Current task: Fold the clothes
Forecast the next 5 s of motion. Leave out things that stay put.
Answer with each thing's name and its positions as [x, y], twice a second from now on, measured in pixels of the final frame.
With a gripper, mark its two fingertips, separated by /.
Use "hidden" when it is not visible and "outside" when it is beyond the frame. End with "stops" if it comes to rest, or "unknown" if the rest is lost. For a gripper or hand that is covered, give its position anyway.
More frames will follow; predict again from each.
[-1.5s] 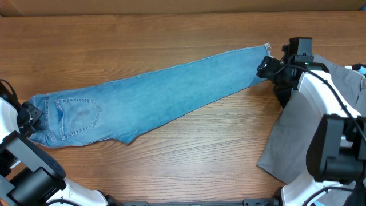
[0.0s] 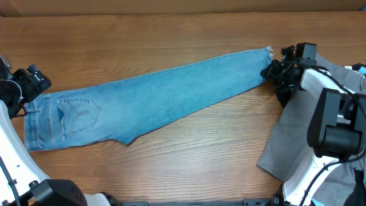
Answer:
blue denim jeans: [134, 104] [169, 96] [152, 100] [141, 102] [130, 105] [126, 106] [128, 106] [131, 106] [135, 106] [151, 105] [164, 104]
robot's left gripper: [24, 102]/[48, 81] [24, 102]/[48, 81] [18, 99]/[43, 77] outside/[12, 70] outside/[13, 71] outside/[15, 72] outside/[21, 73] [59, 81]/[76, 71] [99, 92]/[115, 88] [101, 117]/[118, 111] [97, 111]/[118, 103]
robot's right gripper: [262, 72]/[263, 72] [288, 44]/[288, 44] [212, 54]/[212, 54] [127, 82]/[128, 82] [115, 81]/[115, 81] [107, 83]/[120, 77] [175, 81]/[196, 80] [192, 99]/[207, 98] [188, 106]/[190, 106] [222, 96]/[226, 97] [214, 89]/[222, 90]

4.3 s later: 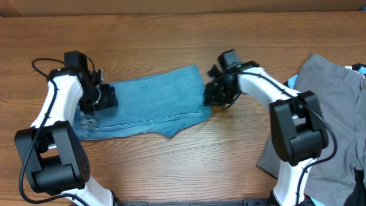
blue denim jeans: [143, 106] [164, 104] [164, 104] [164, 104] [164, 104] [164, 106] [146, 108] [129, 94] [146, 99] stops
robot's left gripper: [100, 108]/[116, 103] [101, 119]/[119, 113] [81, 108]/[106, 95] [91, 121]/[113, 109] [94, 118]/[115, 109] [109, 119]/[110, 118] [85, 112]/[86, 111] [92, 76]/[93, 75] [140, 82]/[141, 82] [135, 87]/[163, 86] [106, 73]/[118, 69]
robot's right gripper: [206, 104]/[206, 104] [218, 91]/[228, 93] [198, 93]/[205, 94] [193, 109]/[200, 111] [192, 108]/[199, 111] [192, 108]/[199, 111] [190, 110]/[195, 112] [189, 96]/[194, 98] [211, 93]/[216, 96] [213, 93]/[219, 96] [179, 92]/[192, 90]

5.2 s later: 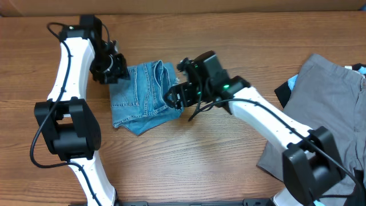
blue denim jeans: [145, 97] [146, 97] [147, 97] [148, 97] [149, 98] [148, 99] [148, 101] [156, 106] [164, 105] stops
robot's left gripper: [118, 81]/[129, 78] [124, 97]/[136, 94] [124, 97]/[137, 94] [145, 63]/[146, 62] [161, 74]/[165, 74] [110, 60]/[132, 53] [115, 74]/[124, 73] [130, 99]/[134, 98] [133, 86]/[147, 84] [136, 83]/[148, 83] [138, 86]/[153, 88]
robot's right gripper: [165, 99]/[181, 92] [173, 102]/[173, 102] [179, 90]/[184, 90] [169, 99]/[171, 99] [170, 112]/[172, 113] [173, 110]/[177, 111] [168, 104]/[171, 104] [176, 115]/[177, 115] [193, 108]/[196, 109] [189, 107]/[192, 108] [172, 120]/[175, 121]

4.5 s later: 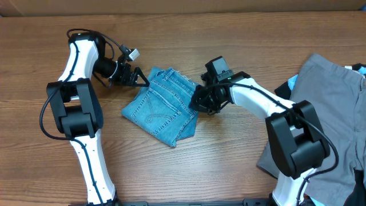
blue denim jeans: [163, 105] [161, 106] [160, 107] [157, 104] [139, 78] [111, 66] [83, 53] [86, 54] [87, 56] [87, 57] [78, 56]
robot's left gripper: [136, 83]/[148, 83] [138, 86]/[153, 88] [148, 92]/[159, 93] [152, 101]/[156, 100] [117, 60]/[121, 59] [65, 43]/[69, 41] [58, 45]/[62, 43] [69, 53]/[73, 51] [25, 53]/[44, 39] [80, 61]/[80, 60] [76, 70]/[76, 70]
robot's right gripper: [189, 107]/[192, 108] [172, 120]/[175, 121] [172, 119]/[174, 121] [172, 124]/[173, 124] [188, 103]/[189, 103] [190, 102]/[191, 102] stops

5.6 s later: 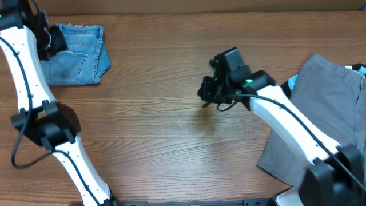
robot's left gripper: [56, 52]/[68, 46] [85, 37]/[125, 36] [122, 49]/[162, 58] [117, 51]/[158, 61] [117, 51]/[157, 60] [117, 51]/[157, 60] [117, 51]/[157, 60] [117, 51]/[157, 60] [117, 51]/[157, 60] [117, 51]/[157, 60] [111, 20]/[154, 25]
robot's right gripper: [199, 93]/[201, 94] [227, 57]/[257, 56] [236, 59]/[267, 59] [234, 61]/[265, 62] [232, 71]/[263, 72] [261, 58]/[299, 53] [260, 105]/[293, 99] [260, 114]/[290, 111] [257, 117]/[286, 115] stops

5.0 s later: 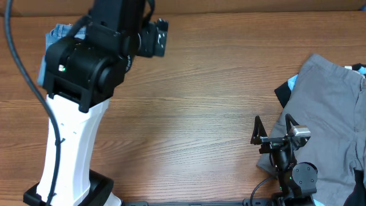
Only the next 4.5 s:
robot's left gripper: [111, 20]/[154, 25] [96, 25]/[138, 26] [58, 40]/[99, 33] [58, 97]/[96, 89] [69, 122]/[101, 113] [80, 126]/[109, 118] stops

